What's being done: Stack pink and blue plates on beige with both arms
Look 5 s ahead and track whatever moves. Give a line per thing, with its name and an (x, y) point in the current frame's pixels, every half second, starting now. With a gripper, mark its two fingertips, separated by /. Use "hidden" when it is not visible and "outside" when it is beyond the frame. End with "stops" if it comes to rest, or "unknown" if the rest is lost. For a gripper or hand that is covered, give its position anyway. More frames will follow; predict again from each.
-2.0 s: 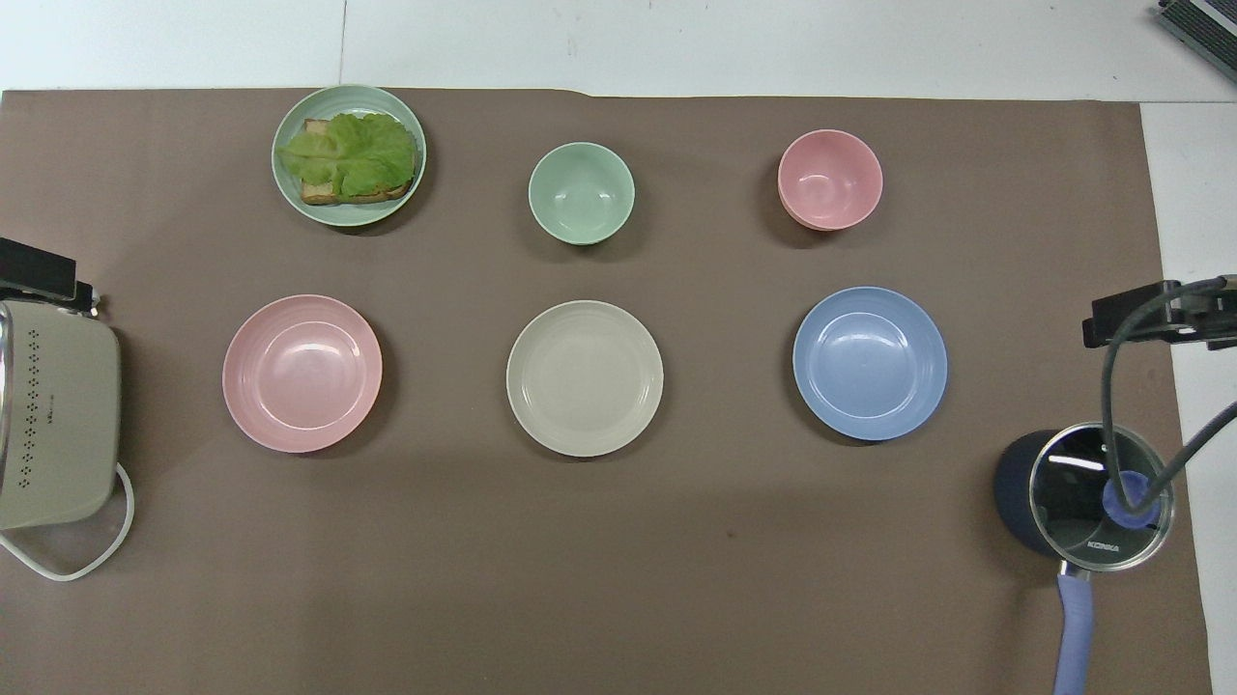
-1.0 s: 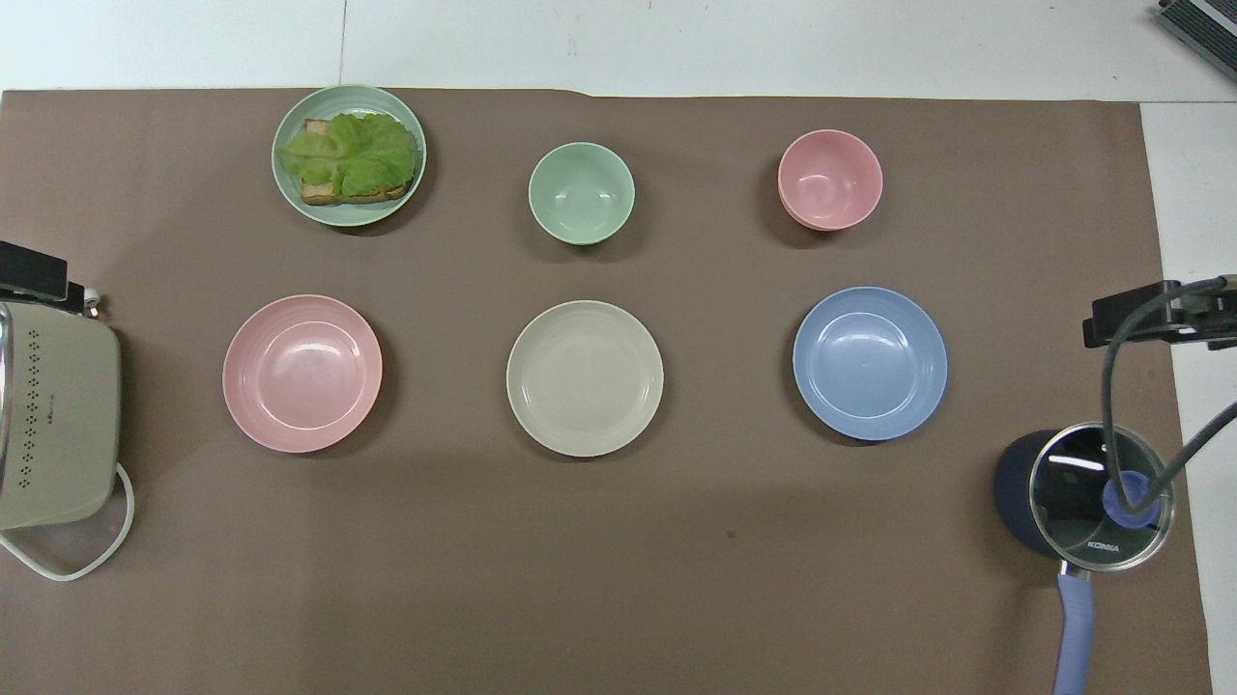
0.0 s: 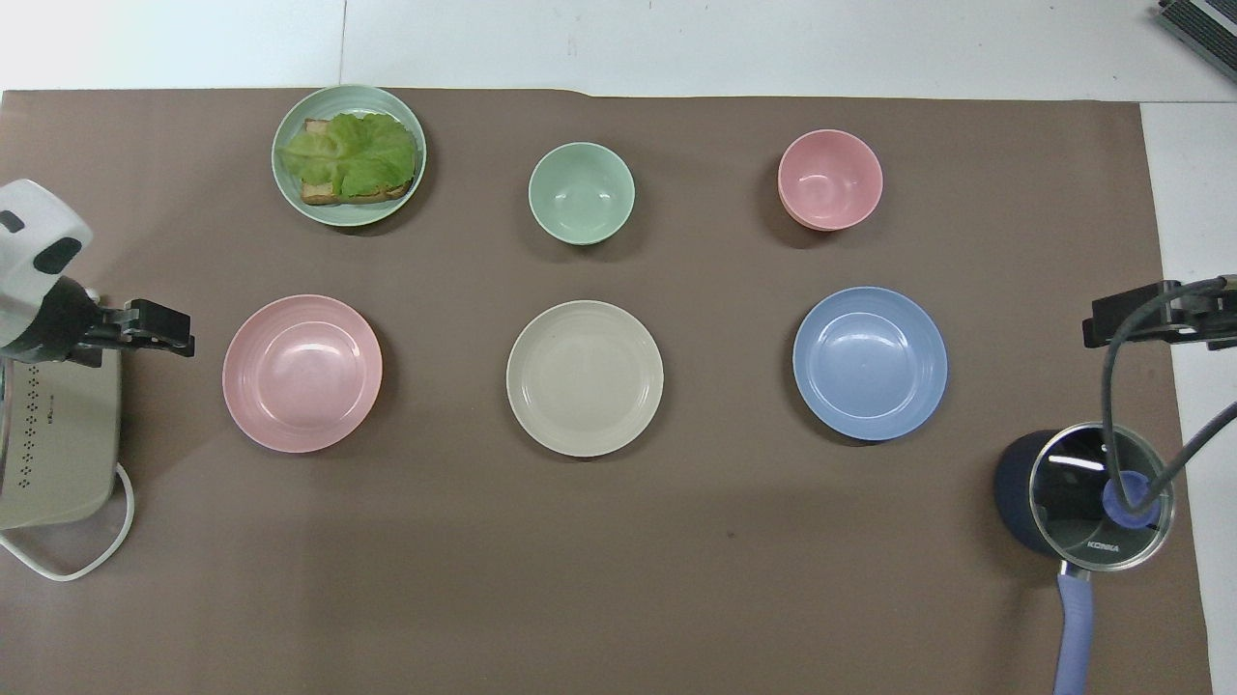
pink plate: (301, 373) (301, 373) (301, 373) (301, 373) (301, 373) (305, 374) (304, 358) (402, 352) (527, 377) (576, 382) (584, 379)
robot's left gripper: (183, 344)/(95, 354) (247, 377)/(174, 388) (256, 400)/(187, 416) (257, 390)/(190, 419) (252, 398)/(213, 415) (235, 403)/(231, 405) (214, 393)/(211, 395) (314, 375)/(310, 376) (454, 393)/(450, 394) (500, 394)/(496, 395) (524, 388)/(492, 396)

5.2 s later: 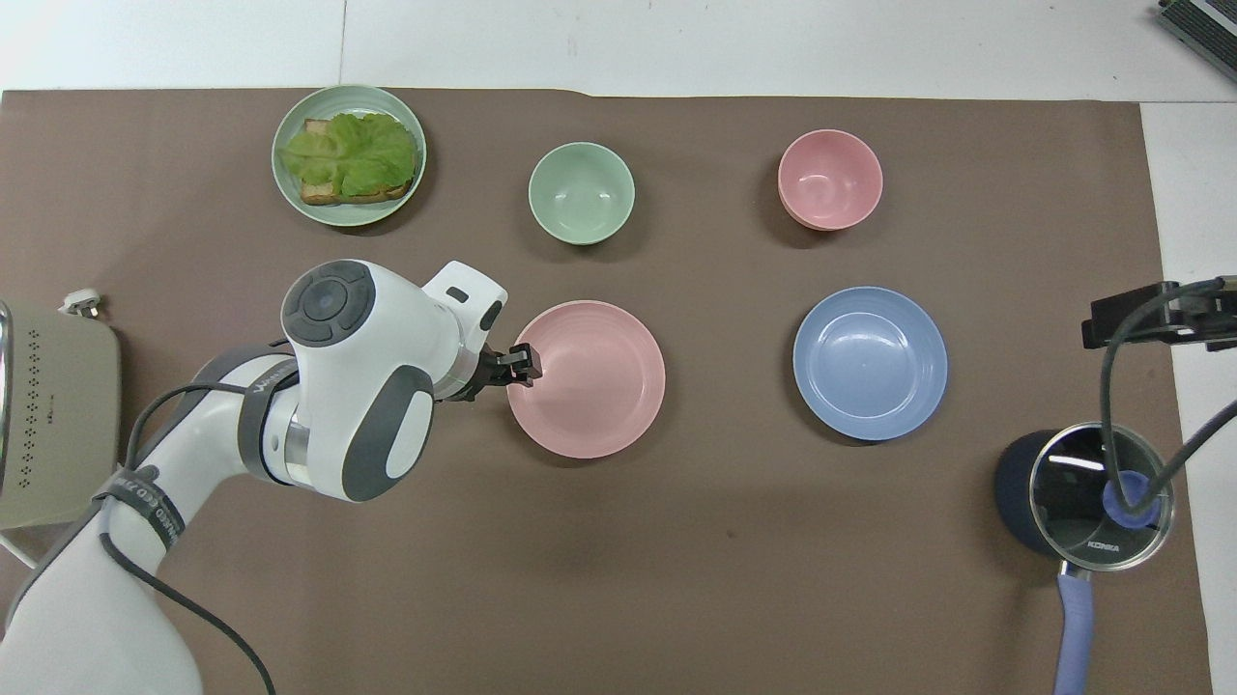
blue plate: (870, 363) (870, 363) (870, 363) (870, 363) (870, 363) (867, 363) (857, 352) (815, 340) (706, 356) (615, 369) (586, 370)
robot's left gripper: (525, 377)/(476, 390) (403, 293)/(331, 320) (205, 266)/(110, 285) (127, 282)/(15, 293) (125, 287)/(12, 298) (124, 287)/(12, 299) (133, 288)/(20, 298) (118, 288)/(6, 299) (99, 287)/outside stops
robot's right gripper: (1209, 336)/(1093, 334) (1206, 321)/(1091, 318) (1156, 319)/(1055, 315) (1037, 318)/(958, 316) (972, 327)/(905, 325) (943, 340)/(909, 341) (926, 342)/(922, 342) (908, 331)/(905, 331) (789, 350)/(785, 351) (684, 375)/(680, 375) (668, 371)/(664, 371)

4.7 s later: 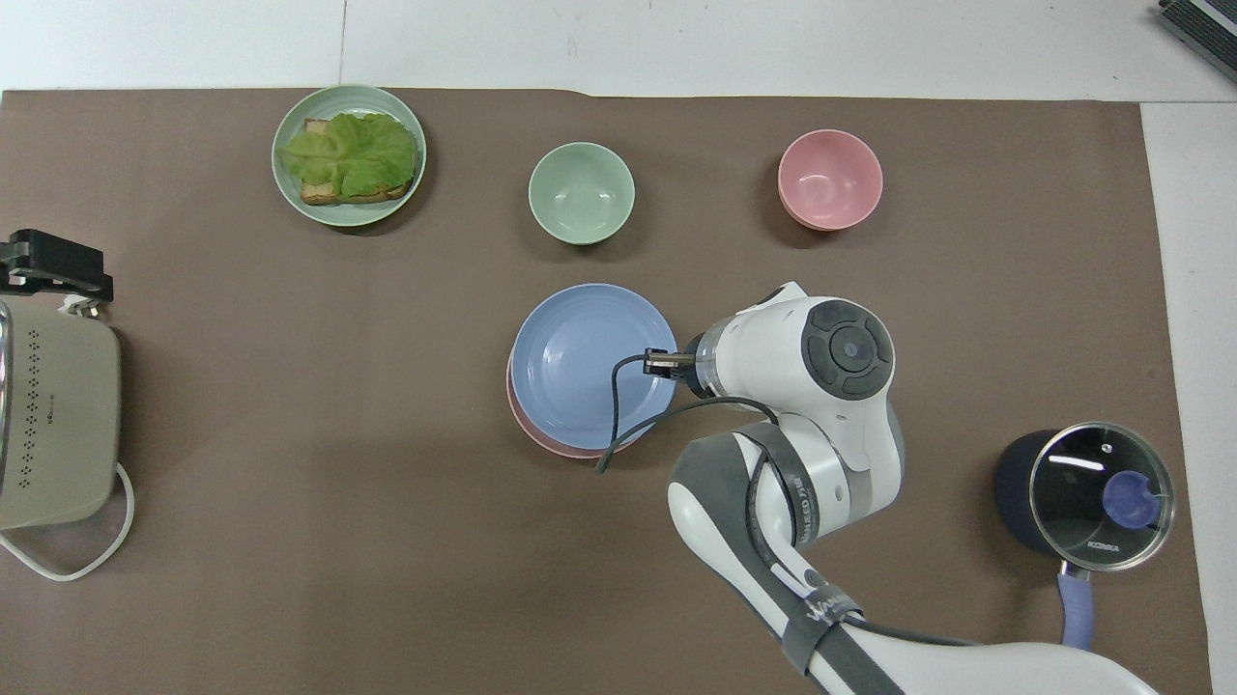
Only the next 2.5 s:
robot's right gripper: (675, 370)/(672, 369) (661, 377)/(658, 376) (663, 379)/(654, 378) (700, 370)/(639, 360) (877, 321)/(800, 304) (1102, 326)/(1007, 304)

